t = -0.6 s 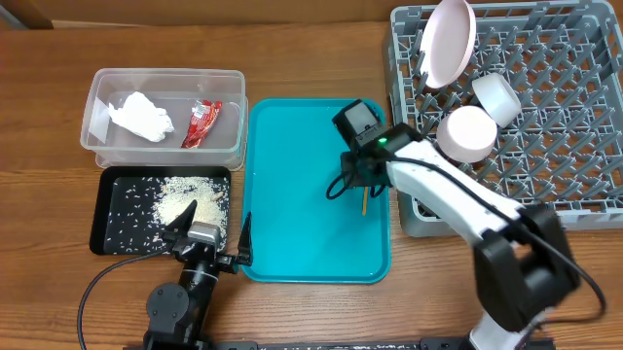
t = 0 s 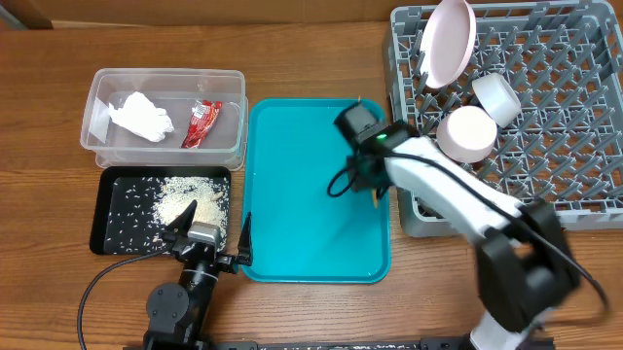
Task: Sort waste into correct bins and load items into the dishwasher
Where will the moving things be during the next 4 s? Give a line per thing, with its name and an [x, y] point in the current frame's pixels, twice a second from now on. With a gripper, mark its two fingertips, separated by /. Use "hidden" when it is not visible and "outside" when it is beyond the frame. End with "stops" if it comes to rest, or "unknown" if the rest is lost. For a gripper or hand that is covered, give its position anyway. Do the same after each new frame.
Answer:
robot's right gripper: [374, 175]/[374, 175] [429, 110]/[429, 110] [402, 117]/[437, 115] [396, 173]/[450, 161] [489, 164]/[560, 156] [461, 198]/[515, 199] stops

